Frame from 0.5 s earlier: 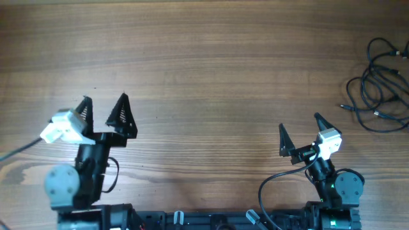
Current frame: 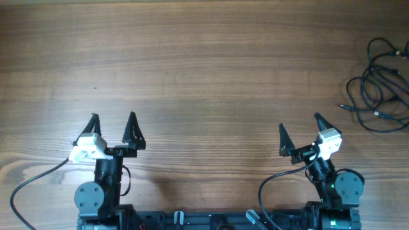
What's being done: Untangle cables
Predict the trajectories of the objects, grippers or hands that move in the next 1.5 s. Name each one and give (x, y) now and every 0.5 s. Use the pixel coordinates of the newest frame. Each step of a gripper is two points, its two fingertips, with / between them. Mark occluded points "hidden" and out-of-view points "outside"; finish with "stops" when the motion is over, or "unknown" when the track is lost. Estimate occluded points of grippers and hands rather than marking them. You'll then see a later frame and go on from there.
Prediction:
robot's left gripper: (96, 114)/(130, 112) (104, 123)/(136, 118) stops

